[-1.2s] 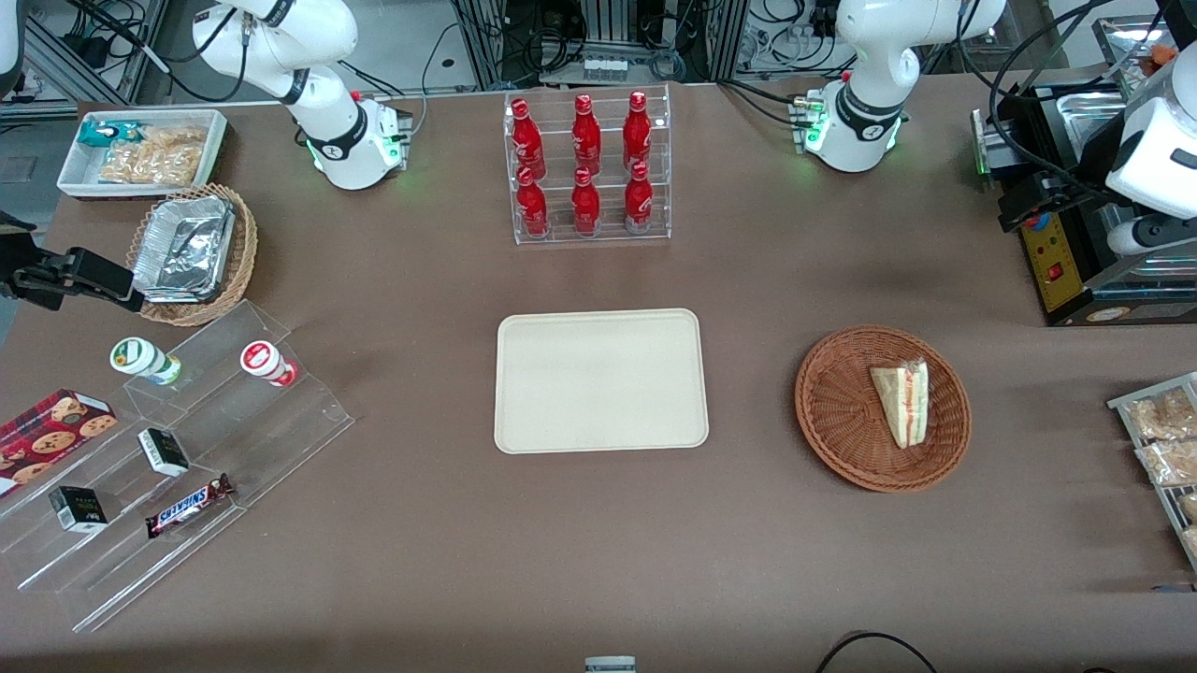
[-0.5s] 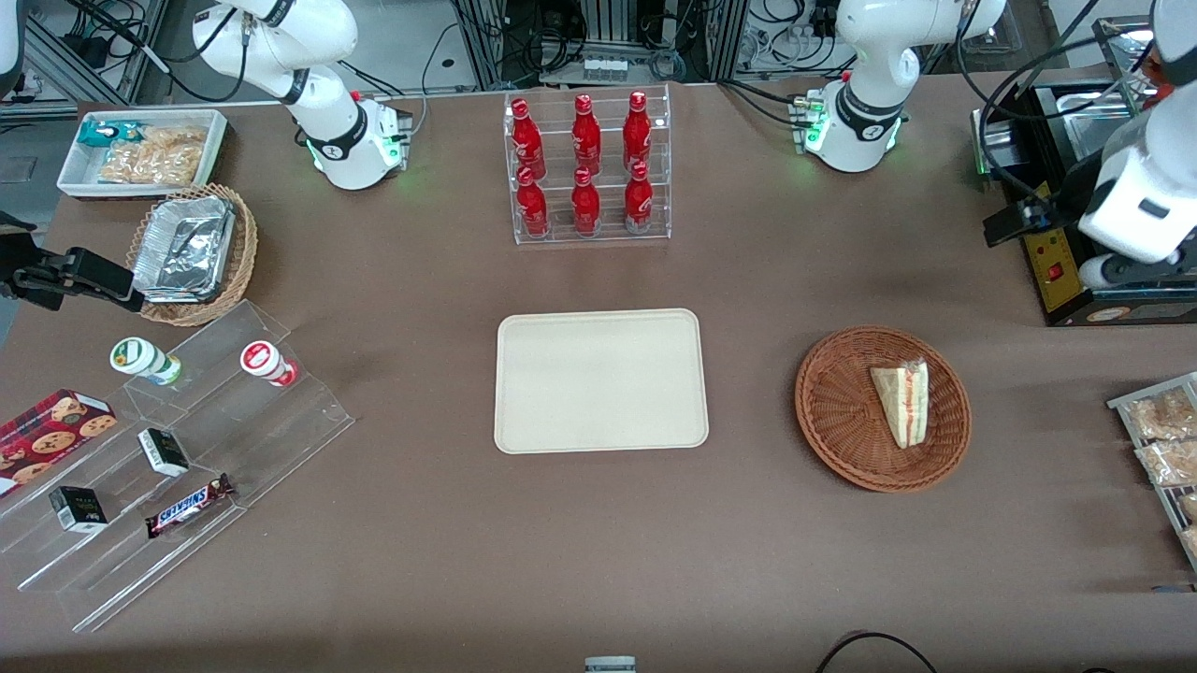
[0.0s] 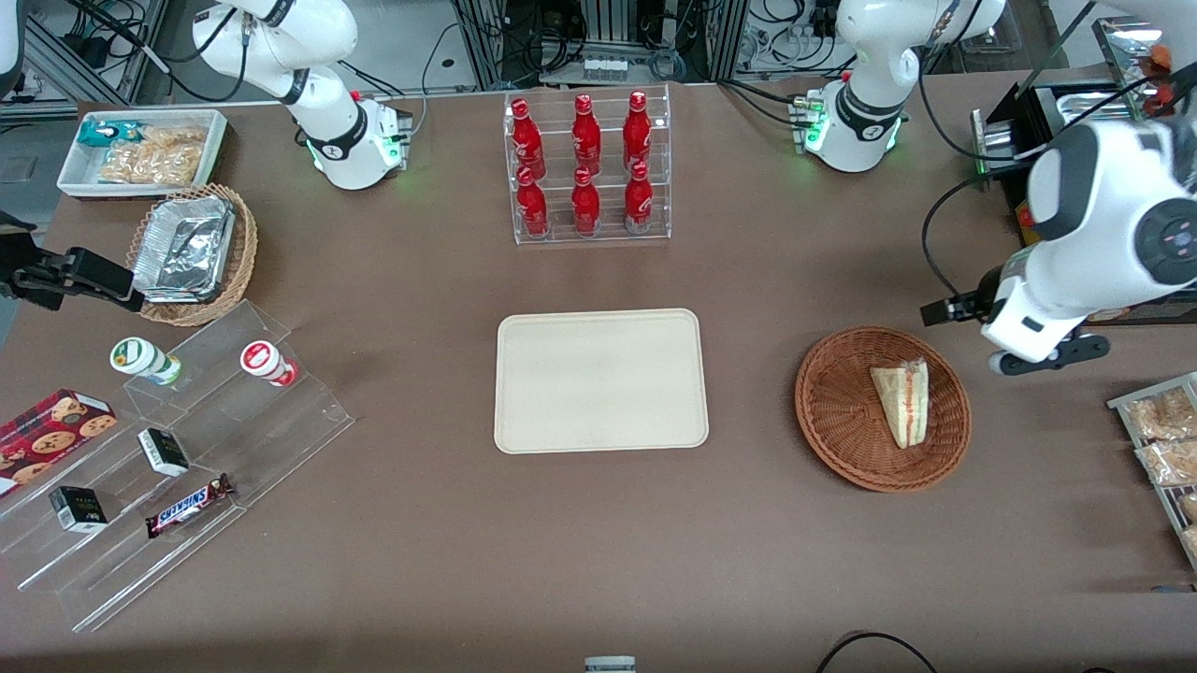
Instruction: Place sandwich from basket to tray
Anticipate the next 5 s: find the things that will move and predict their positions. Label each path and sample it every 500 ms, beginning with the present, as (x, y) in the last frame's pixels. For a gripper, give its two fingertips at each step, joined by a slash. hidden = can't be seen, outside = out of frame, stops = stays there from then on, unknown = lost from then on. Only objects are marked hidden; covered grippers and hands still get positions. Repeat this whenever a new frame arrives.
triangular sandwich: (901, 400) (901, 400) (901, 400) (887, 411) (859, 428) (743, 409) (653, 389) (616, 380) stops
gripper: (929, 320)/(988, 306) (904, 352)/(955, 336) (882, 374)/(928, 359) (898, 381)/(915, 375) (845, 396)/(852, 393) (712, 373)/(719, 371) (636, 353)/(644, 351) (606, 349)/(623, 345) (609, 365)/(653, 351) (645, 399)/(697, 377) (788, 402)/(848, 374)

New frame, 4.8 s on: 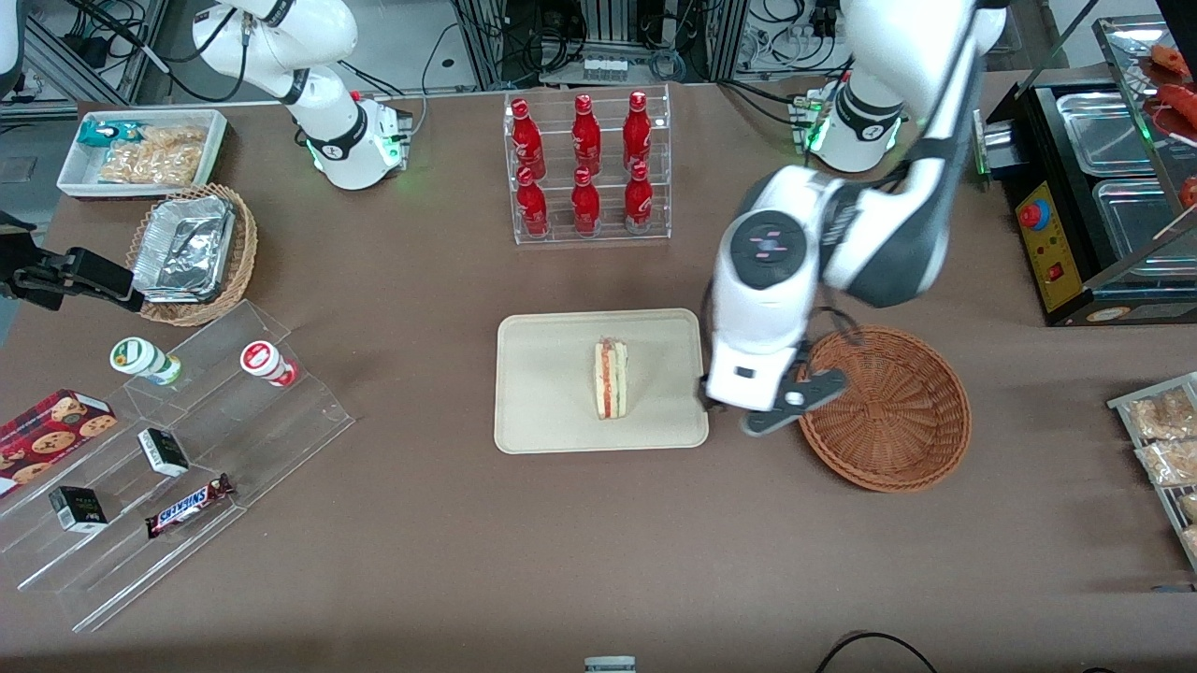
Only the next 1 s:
gripper: (719, 407)/(774, 378) (876, 392)/(940, 367) (981, 320)/(1050, 303)

